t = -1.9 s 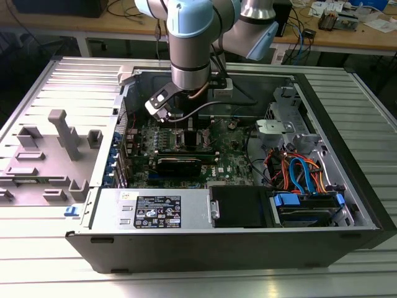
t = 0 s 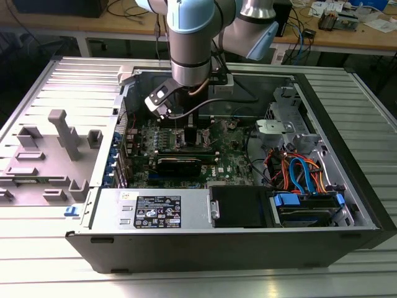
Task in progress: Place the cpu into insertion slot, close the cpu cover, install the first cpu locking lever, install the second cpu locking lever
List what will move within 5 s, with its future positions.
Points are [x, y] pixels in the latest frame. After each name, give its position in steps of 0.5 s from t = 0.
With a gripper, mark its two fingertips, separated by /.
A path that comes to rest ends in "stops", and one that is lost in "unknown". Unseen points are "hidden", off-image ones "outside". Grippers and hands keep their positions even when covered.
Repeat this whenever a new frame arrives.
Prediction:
gripper: [191, 144]/[191, 128] [191, 140]/[191, 130] [191, 136]/[191, 133] [191, 135]/[191, 134] [191, 135]/[191, 134] [191, 135]/[191, 134] [191, 134]/[191, 134] [192, 134]/[192, 134] [194, 134]/[194, 134] [194, 132]/[194, 132] [197, 132]/[197, 132]

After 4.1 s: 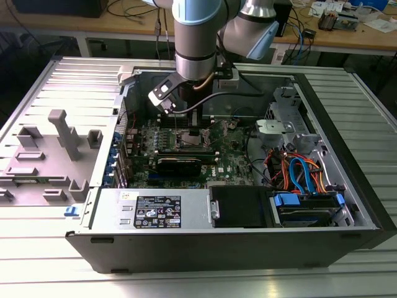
gripper: [194, 134]/[194, 134] [195, 132]/[195, 132] [197, 132]/[197, 132] [197, 129]/[197, 129] [197, 129]/[197, 128] [200, 129]/[200, 128] [200, 129]/[200, 128] [200, 129]/[200, 128] [200, 129]/[200, 128] [203, 129]/[203, 128] [204, 128]/[204, 127]

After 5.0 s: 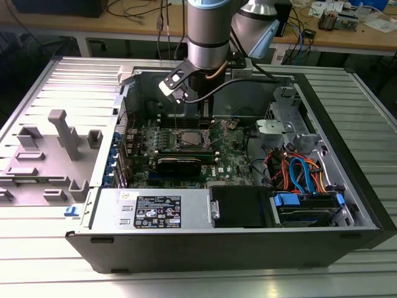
gripper: [204, 128]/[204, 127] [209, 127]/[209, 127] [210, 124]/[210, 124] [217, 124]/[217, 124] [222, 124]/[221, 124] [228, 124]/[228, 124] [235, 124]/[235, 124] [234, 126]/[234, 126] [232, 128]/[232, 128] stops

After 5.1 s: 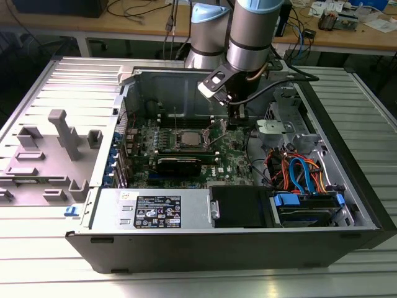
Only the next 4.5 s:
gripper: [230, 128]/[230, 128] [228, 127]/[228, 127] [226, 127]/[226, 127] [223, 127]/[223, 127] [222, 127]/[222, 127] [221, 127]/[221, 127] stops

